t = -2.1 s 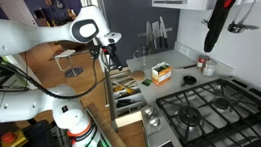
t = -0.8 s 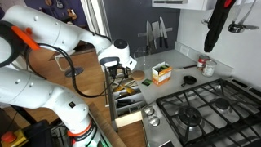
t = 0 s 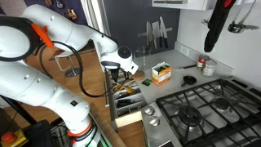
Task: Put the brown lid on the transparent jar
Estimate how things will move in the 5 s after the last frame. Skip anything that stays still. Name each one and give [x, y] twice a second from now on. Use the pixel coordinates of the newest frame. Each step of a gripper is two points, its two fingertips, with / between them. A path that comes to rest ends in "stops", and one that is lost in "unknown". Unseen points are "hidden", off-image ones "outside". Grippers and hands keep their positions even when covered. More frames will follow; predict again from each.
round brown wooden lid: [138, 75] [138, 75] [138, 75] [138, 75] [138, 75] [138, 75] [138, 75] [142, 72] [144, 63] [145, 54] [141, 46]
gripper: [126, 78]/[124, 68] [126, 78]/[125, 68] [128, 79]/[127, 69] [132, 81]/[132, 71] [134, 82]/[134, 72] [134, 81]/[135, 73] [134, 78]/[134, 73] [138, 72]/[138, 68] [142, 66]/[141, 61] [142, 56]/[141, 52] [136, 50]/[134, 45]

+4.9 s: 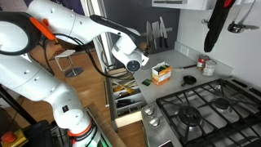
gripper: [137, 50]/[135, 46] [134, 49]/[132, 44] [136, 48]/[135, 44] [139, 48]/[138, 44] [139, 49]/[137, 44] [139, 48]/[138, 44] [140, 49]/[139, 44] [141, 49]/[139, 45] [142, 49]/[140, 44] [143, 50]/[140, 40] [145, 49]/[141, 40]

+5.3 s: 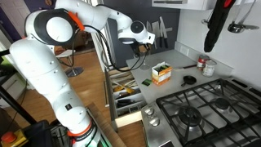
gripper: [147, 49]/[143, 41] [150, 48]/[144, 41] [150, 48]/[143, 41] [150, 48]/[143, 42] [152, 47]/[143, 44] [145, 46]/[135, 43] [147, 47]/[137, 44] [150, 46]/[141, 44] [152, 47]/[143, 45] [153, 49]/[144, 47] [151, 49]/[142, 47]

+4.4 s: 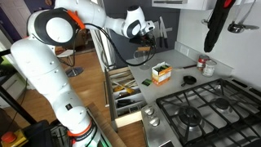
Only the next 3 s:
gripper: [153, 48]/[144, 46] [152, 49]/[143, 47] [151, 49]/[143, 47] [154, 48]/[145, 46] [154, 52]/[145, 49] [154, 50]/[146, 48] [148, 43]/[138, 41]

